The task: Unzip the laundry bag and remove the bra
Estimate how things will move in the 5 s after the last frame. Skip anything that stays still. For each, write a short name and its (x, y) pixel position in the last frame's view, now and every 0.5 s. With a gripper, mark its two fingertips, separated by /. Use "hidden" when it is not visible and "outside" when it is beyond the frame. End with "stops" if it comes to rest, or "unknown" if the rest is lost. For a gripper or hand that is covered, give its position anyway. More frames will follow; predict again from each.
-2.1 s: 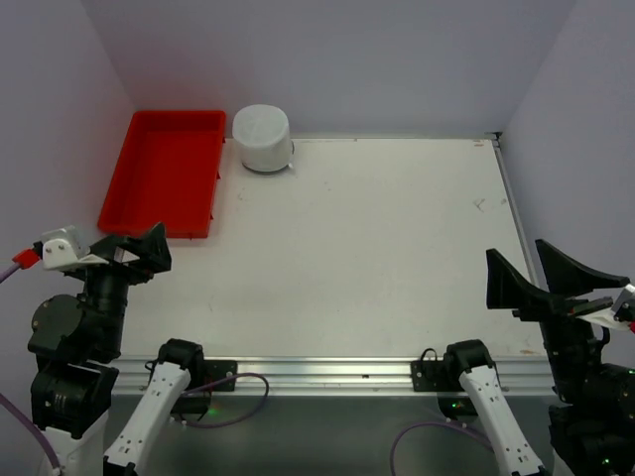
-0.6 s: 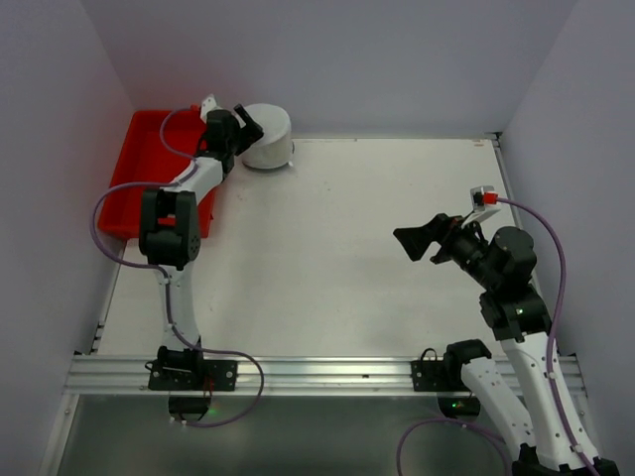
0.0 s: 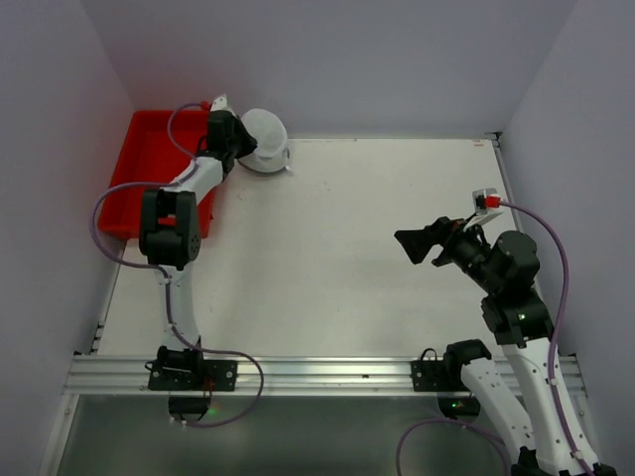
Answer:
white mesh laundry bag: (263, 142) (280, 189) (308, 242) (309, 243) (311, 228) (297, 219) (330, 247) (342, 253) (342, 253) (342, 253) (334, 252)
robot's left gripper: (256, 140)/(256, 140) (315, 229)/(315, 229) (293, 241)/(326, 248) (266, 237)/(296, 237) (283, 215)/(283, 215) (283, 210)/(283, 210) (312, 235)/(332, 248) (267, 214)/(304, 216) (227, 253)/(259, 246) (237, 251)/(267, 245) (242, 253)/(272, 248)
robot's right gripper: (397, 232)/(423, 227) (394, 239)/(420, 235) (376, 241)/(403, 241) (355, 250)/(381, 252) (361, 256)/(387, 257) (362, 260)/(389, 261) (376, 259)/(403, 263) (356, 245)/(386, 246) (312, 250)/(339, 251) (314, 249)/(335, 252) (324, 242)/(325, 242)

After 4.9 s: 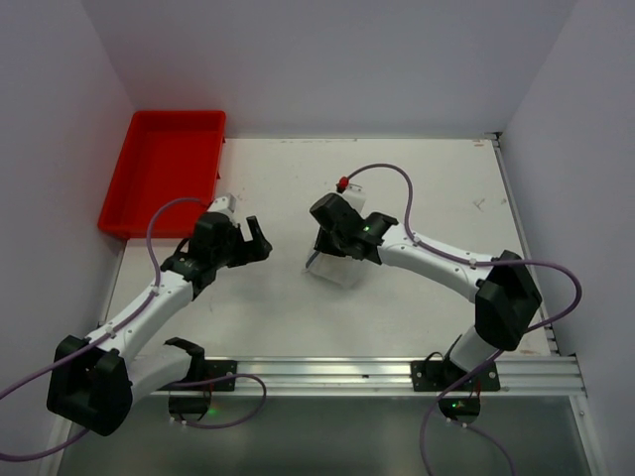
white mesh laundry bag: (341, 253) (316, 250) (318, 267) (318, 269) (322, 270) (327, 269) (327, 267) (317, 261) (287, 259) (291, 254) (291, 253)
robot's left gripper: (240, 253)/(270, 247) (256, 250)/(283, 249) (270, 248)/(292, 254) (278, 245)/(295, 260) (286, 250)/(297, 268) (290, 253)/(298, 271) (293, 259)/(299, 273) (294, 260)/(294, 260) (295, 253)/(295, 253) (294, 242)/(294, 242) (293, 242)/(293, 242)
robot's right gripper: (319, 242)/(327, 244) (313, 245)/(313, 245) (314, 264)/(314, 264) (323, 275)/(323, 275) (337, 272)/(337, 272) (338, 275)/(338, 275) (339, 272)/(339, 272) (341, 261)/(342, 257) (339, 269)/(360, 253) (307, 283)/(318, 278) (305, 284)/(315, 282)

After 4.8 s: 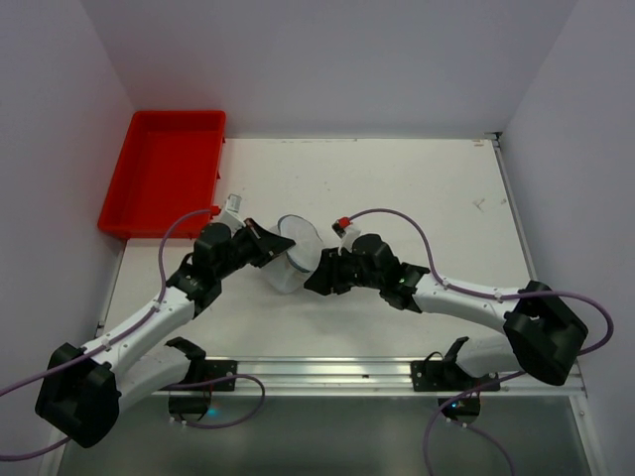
white mesh laundry bag: (292, 254) (291, 252) (291, 251) (303, 248) (311, 247) (300, 247) (295, 246) (304, 243) (318, 240) stops
robot's left gripper: (293, 242)/(293, 242) (293, 242)/(293, 242) (294, 241)/(294, 241) (288, 233)/(288, 233) (295, 223)/(307, 222) (266, 248)/(287, 237) (284, 255)/(289, 252) (291, 245)/(291, 245) (275, 228)/(301, 224) (280, 250)/(298, 241) (293, 238)/(293, 238)
robot's right gripper: (305, 284)/(315, 282) (304, 282)/(313, 280) (305, 280)/(308, 279) (330, 265)/(330, 265) (332, 274)/(332, 274) (295, 267)/(295, 267) (293, 267)/(293, 267) (330, 266)/(330, 266) (315, 272)/(315, 272) (296, 259)/(296, 259) (315, 266)/(315, 266)

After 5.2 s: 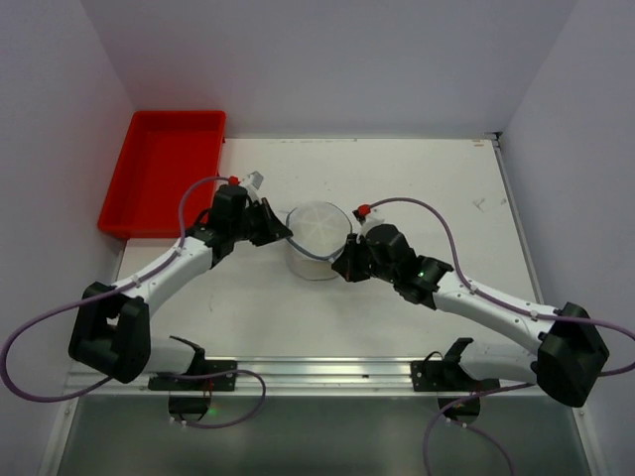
white mesh laundry bag: (319, 241) (322, 244) (323, 250) (320, 245) (314, 230) (313, 229) (313, 229) (307, 231) stops
robot's left gripper: (290, 233)/(290, 233) (265, 224)/(292, 217) (283, 249)/(302, 240) (298, 237)/(298, 237) (290, 209)/(295, 210) (267, 225)/(294, 220) (293, 240)/(314, 231) (305, 235)/(306, 235) (307, 237)/(307, 237) stops
robot's right gripper: (333, 266)/(333, 266) (309, 267)/(309, 267) (298, 258)/(298, 258) (316, 264)/(316, 264) (361, 261)/(361, 261) (317, 259)/(327, 258) (315, 260)/(334, 257) (312, 258)/(326, 255) (318, 257)/(331, 255) (315, 263)/(325, 260) (313, 261)/(319, 259)

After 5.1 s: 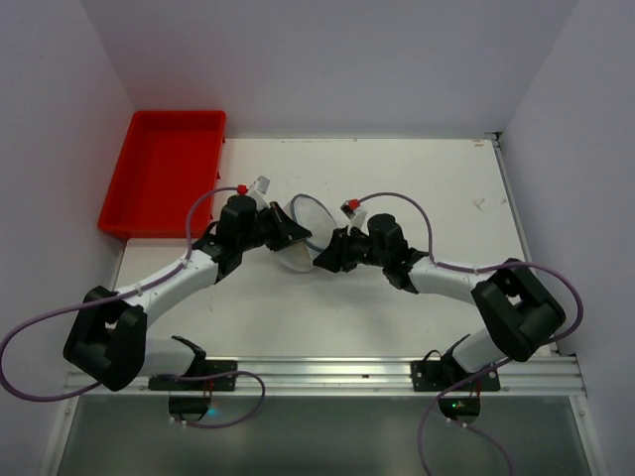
white mesh laundry bag: (305, 233) (306, 236) (316, 239) (306, 248) (302, 251) (302, 252) (303, 255) stops
robot's left gripper: (310, 234)/(311, 234) (308, 236)/(309, 236) (297, 233)/(298, 233) (291, 247)/(293, 248) (258, 257)/(283, 251) (240, 254)/(261, 246) (261, 257)/(266, 254) (265, 252)/(268, 250) (250, 231)/(271, 225) (286, 227)/(301, 231) (297, 235)/(301, 236)
robot's right gripper: (314, 261)/(319, 259) (324, 256)/(324, 256) (352, 255)/(352, 255) (353, 263)/(359, 262) (327, 253)/(355, 245) (274, 228)/(310, 223) (286, 232)/(312, 229) (318, 253)/(329, 251) (336, 239)/(364, 233) (325, 247)/(345, 235) (319, 252)/(333, 240)

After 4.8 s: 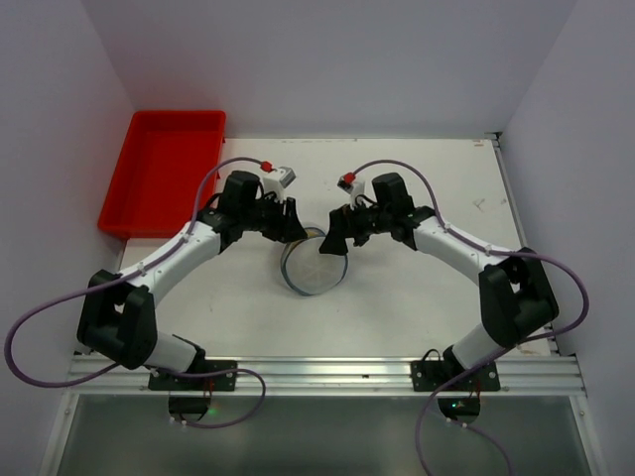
white mesh laundry bag: (308, 259) (298, 258) (297, 269) (309, 280) (315, 283) (315, 283) (316, 277) (316, 267) (316, 259) stops
yellow bra: (304, 252) (298, 253) (296, 255) (300, 260) (301, 269) (302, 269) (303, 267) (304, 262) stops
robot's left gripper: (297, 232)/(307, 236) (297, 233)/(297, 233) (299, 229)/(299, 229) (297, 227)/(297, 227) (289, 254)/(289, 254) (287, 251)/(287, 251) (288, 253)/(288, 253) (273, 244)/(290, 235) (288, 231)/(314, 228) (304, 248)/(331, 251) (306, 253)/(322, 254)
robot's right gripper: (320, 250)/(338, 237) (316, 261)/(323, 250) (319, 331)/(319, 318) (318, 292)/(340, 281) (320, 283)/(335, 286) (316, 285)/(335, 291) (324, 279)/(324, 279) (339, 255)/(339, 255) (338, 251)/(338, 251) stops

